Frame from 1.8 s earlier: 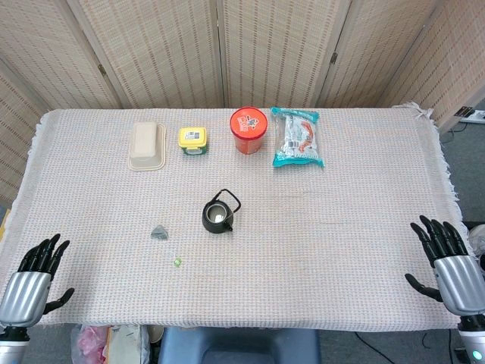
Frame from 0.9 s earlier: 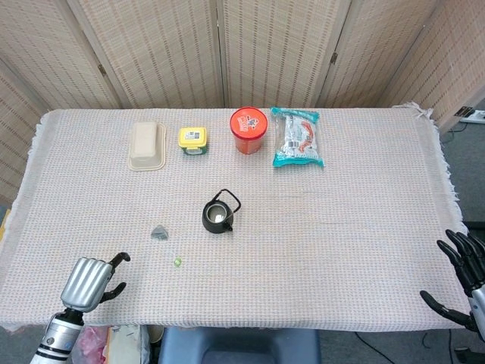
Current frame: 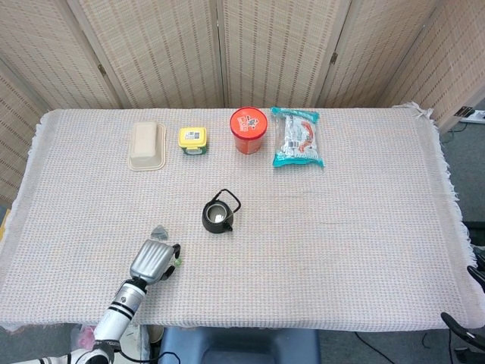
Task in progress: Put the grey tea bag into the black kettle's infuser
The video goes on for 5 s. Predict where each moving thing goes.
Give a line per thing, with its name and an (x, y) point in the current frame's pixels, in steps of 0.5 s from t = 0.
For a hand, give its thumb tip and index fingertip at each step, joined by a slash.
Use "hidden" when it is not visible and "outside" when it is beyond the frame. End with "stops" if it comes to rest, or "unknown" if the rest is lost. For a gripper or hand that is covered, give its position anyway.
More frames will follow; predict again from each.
grey tea bag: (159, 233) (159, 233) (159, 233) (159, 233) (159, 233) (159, 233) (159, 233) (159, 233) (159, 233) hidden (185, 232)
left robot hand: (174, 268)/(177, 257) (177, 265)/(180, 256) (178, 267)/(181, 258) (179, 267)/(181, 259) (179, 266)/(181, 259) (178, 264)/(180, 258) (177, 261)/(178, 256) (175, 260)/(176, 256) (174, 258)/(175, 254) (175, 238)/(175, 234) (182, 218)/(182, 215)
right robot hand: (443, 314)/(468, 268) (442, 311)/(467, 265) (443, 311)/(468, 265) (443, 311)/(469, 265) (442, 310)/(467, 263) (440, 309)/(465, 262) (440, 309)/(464, 262) (439, 308)/(463, 261) (439, 308)/(462, 261) (441, 305)/(466, 258) (445, 296)/(475, 250)

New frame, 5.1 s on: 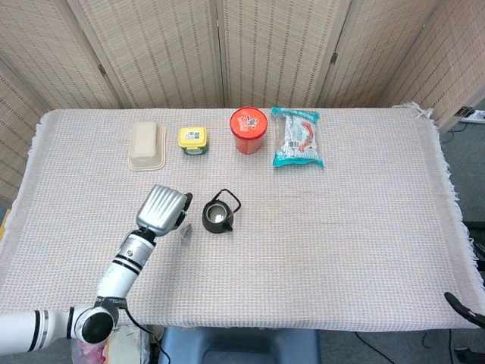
grey tea bag: (185, 232) (199, 227) (221, 218) (219, 223) (214, 210) (214, 211) (214, 211) (215, 213) stops
left robot hand: (184, 215)/(184, 211) (194, 201)/(196, 196) (212, 192)/(215, 187) (210, 188)/(213, 184) (202, 183)/(205, 178) (191, 203)/(192, 199) (197, 231)/(199, 226) (205, 253)/(214, 232) (194, 253)/(205, 215) (194, 231)/(207, 208) (199, 232)/(212, 212)
right robot hand: (446, 293)/(477, 248) (449, 286)/(483, 241) (448, 278)/(478, 232) (443, 274)/(469, 221) (439, 273)/(464, 220) (436, 279)/(460, 226) (435, 289)/(457, 237) (435, 294)/(458, 243) (436, 290)/(458, 240) (436, 284)/(458, 232) (436, 282)/(458, 231)

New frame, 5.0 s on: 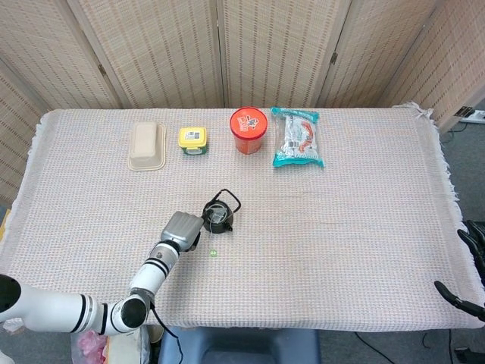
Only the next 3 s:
left robot hand: (199, 232)/(212, 212) (199, 236)/(211, 215) (202, 237)/(214, 218) (210, 234)/(221, 213) (167, 222)/(182, 190) (61, 284)/(50, 239) (64, 290)/(51, 242)
right robot hand: (436, 282)/(458, 231) (436, 284)/(459, 232) (435, 281)/(457, 229) (435, 282)/(457, 231) (433, 283)/(455, 231) (410, 274)/(418, 223) (408, 270)/(416, 220)

